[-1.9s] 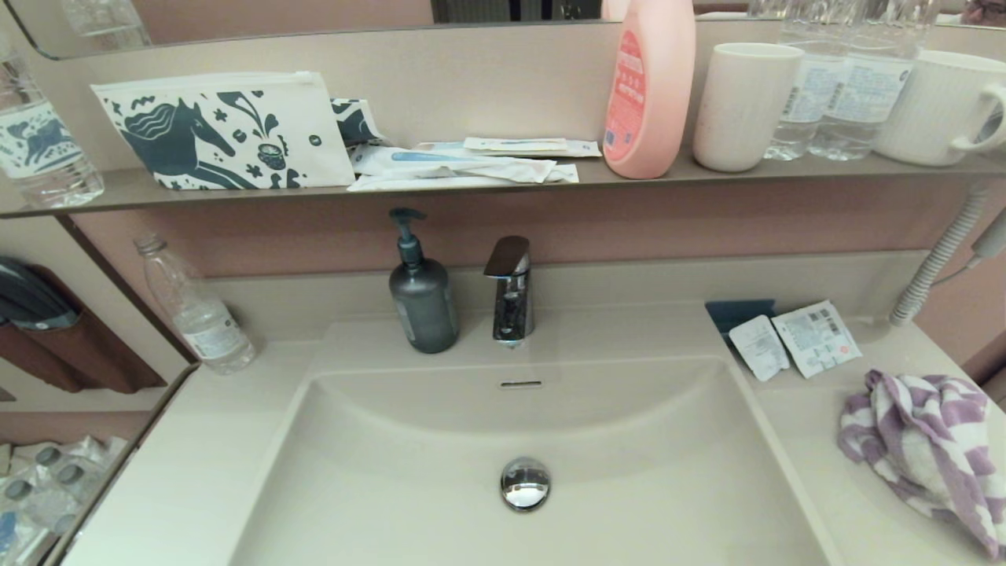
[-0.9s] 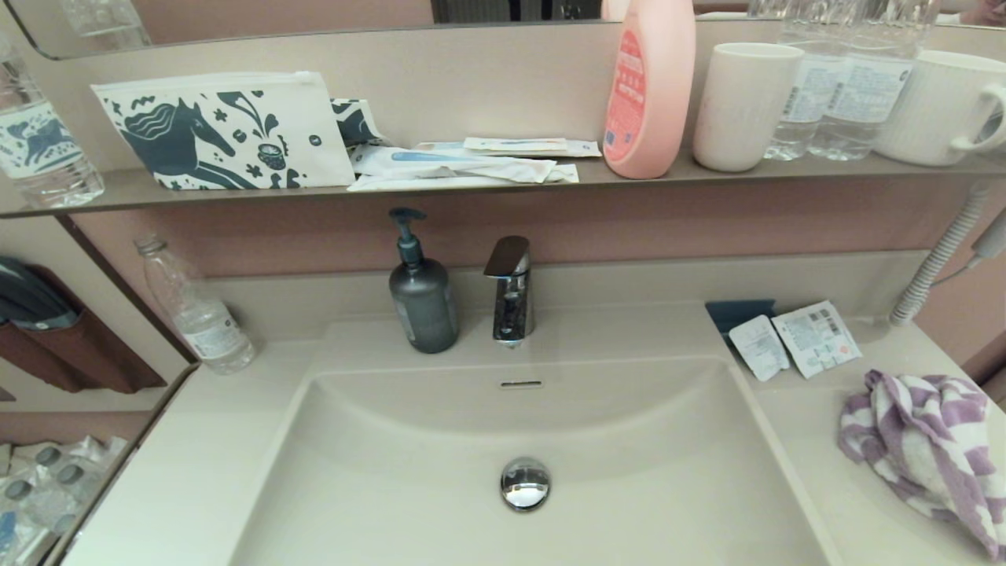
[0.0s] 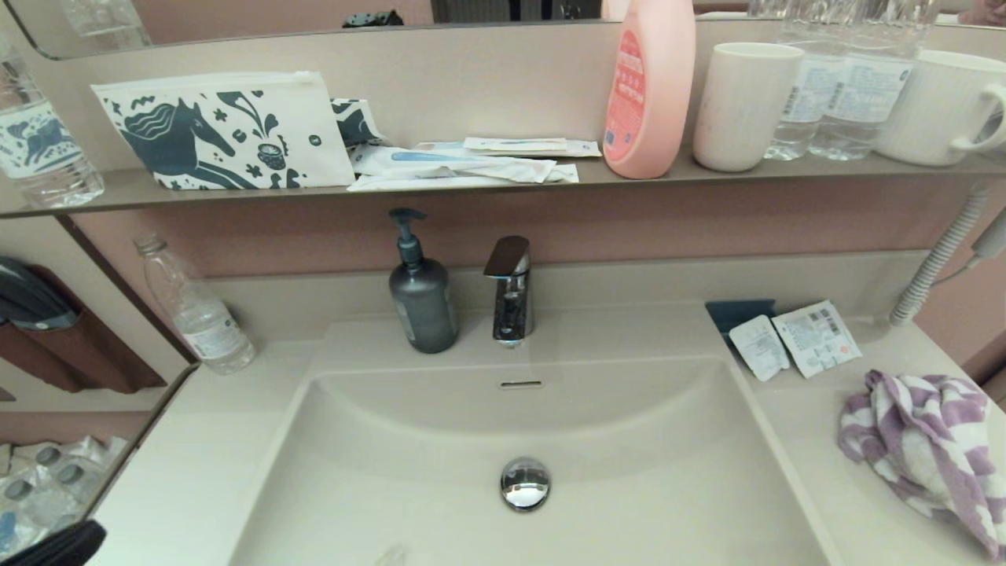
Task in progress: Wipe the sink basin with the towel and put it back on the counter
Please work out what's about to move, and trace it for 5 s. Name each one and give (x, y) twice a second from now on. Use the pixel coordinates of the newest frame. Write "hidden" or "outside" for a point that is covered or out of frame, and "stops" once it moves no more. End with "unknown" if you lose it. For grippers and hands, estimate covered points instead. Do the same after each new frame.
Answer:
robot's left gripper: (49, 549) (200, 404) (332, 333) (403, 319) (454, 311) (495, 300) (502, 278) (501, 271) (503, 292) (494, 266) (493, 252)

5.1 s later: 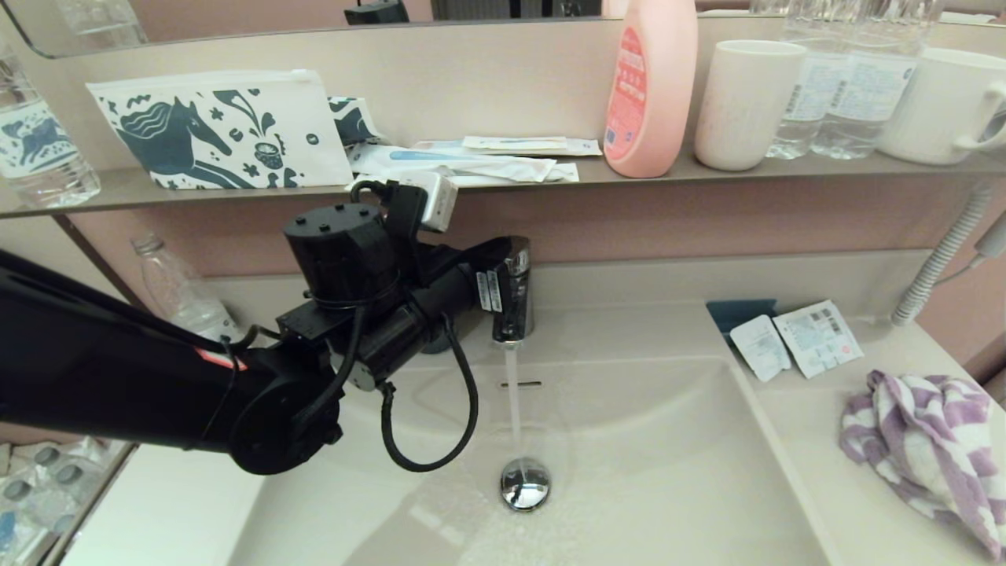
robot's left gripper: (492, 256) (486, 274) (416, 264) (306, 334) (68, 385) outside outside outside stops

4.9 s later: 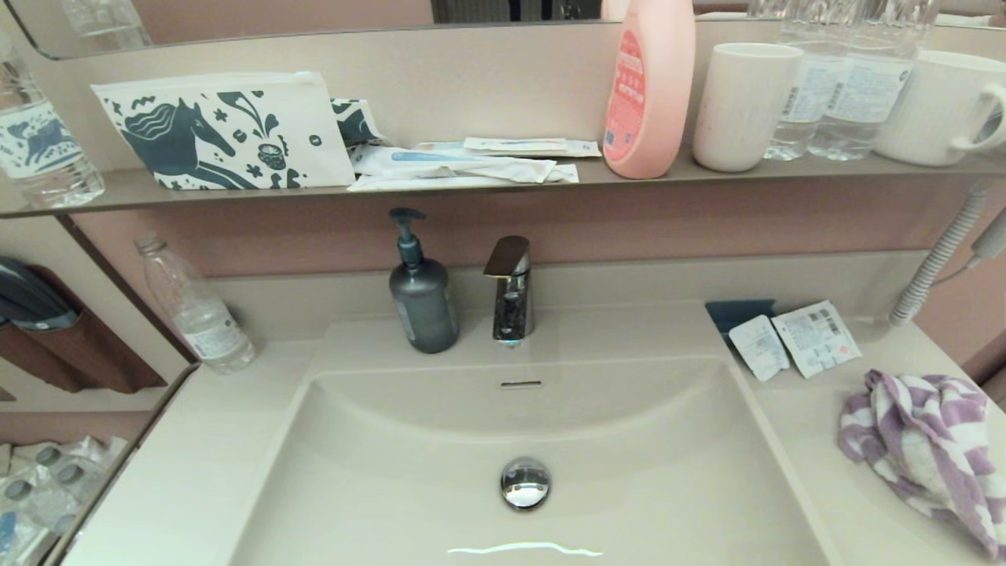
purple and white striped towel: (927, 450) (927, 450) (927, 450) (927, 450) (927, 450) (927, 450) (923, 448) (926, 448) (931, 449) (869, 426) (783, 394)
robot's right gripper: outside outside outside outside outside (951, 462) (932, 472) (931, 482) (961, 466) (921, 362) (785, 296)

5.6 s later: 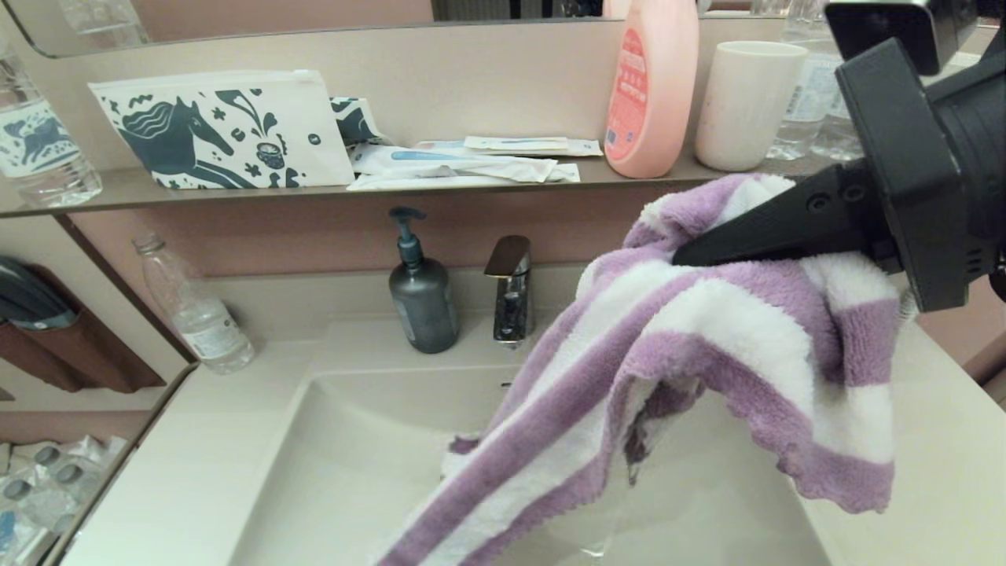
purple and white striped towel: (679, 355) (681, 470) (651, 512) (628, 518) (626, 525) (597, 544) (545, 552) (492, 540) (477, 511) (471, 487) (505, 482)
robot's right gripper: (727, 269) (730, 405) (692, 498) (664, 540) (625, 561) outside (496, 564) (426, 525) (408, 479) (459, 441) (522, 458)

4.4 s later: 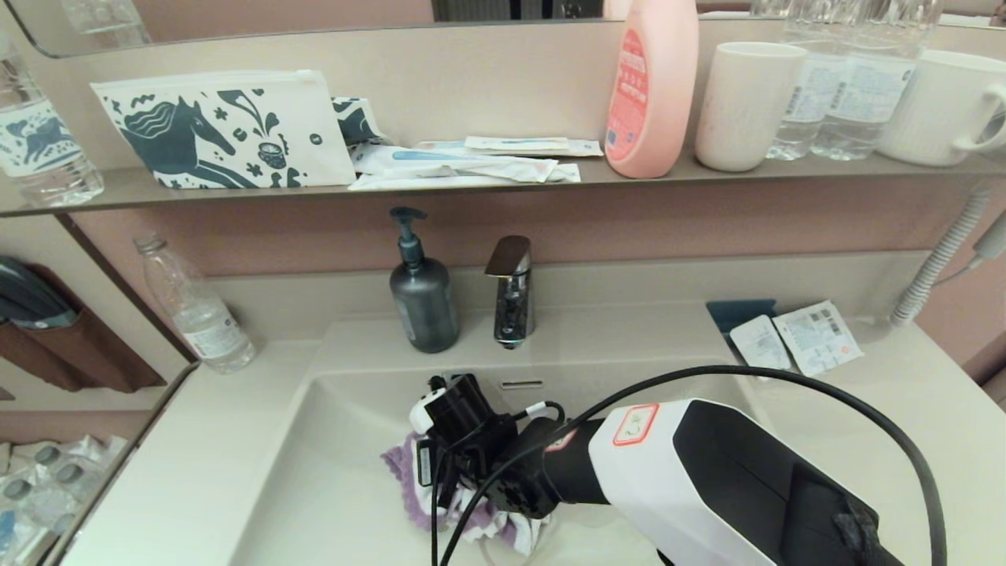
purple and white striped towel: (465, 487) (494, 485) (550, 470) (610, 492) (637, 538) (539, 554) (450, 531) (475, 496) (510, 489) (566, 493) (574, 506)
robot's right gripper: (449, 443) (507, 454) (597, 477) (669, 513) outside outside (456, 508) (496, 459) (580, 471) (663, 488) (655, 557)

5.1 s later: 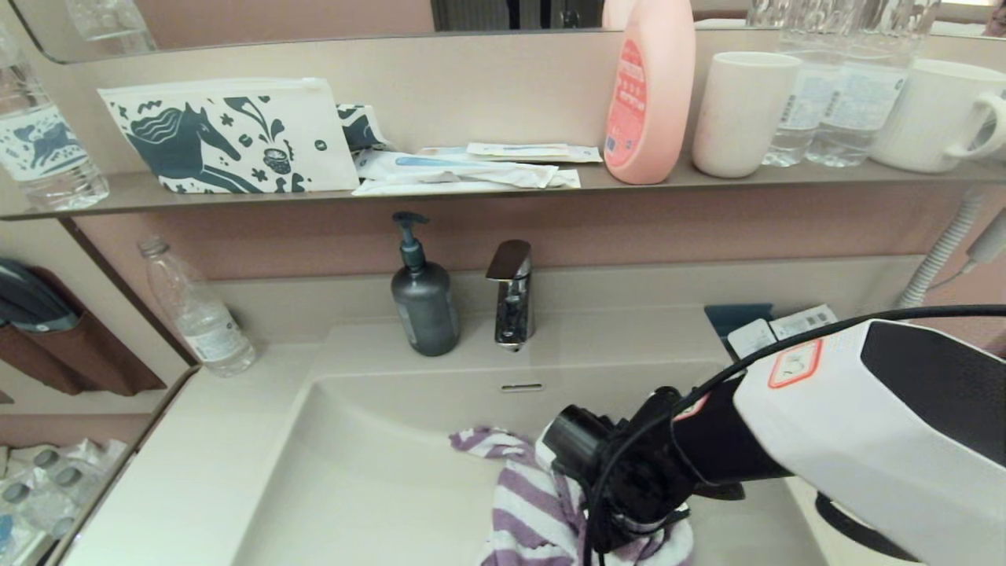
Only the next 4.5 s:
purple and white striped towel: (575, 508) (504, 542) (421, 514) (419, 484) (418, 453) (416, 439) (438, 438) (467, 433) (494, 431) (521, 430)
robot's right gripper: (639, 562) (496, 540) (439, 500) (436, 460) (415, 422) (408, 408) (446, 409) (479, 406) (510, 402) (550, 397)

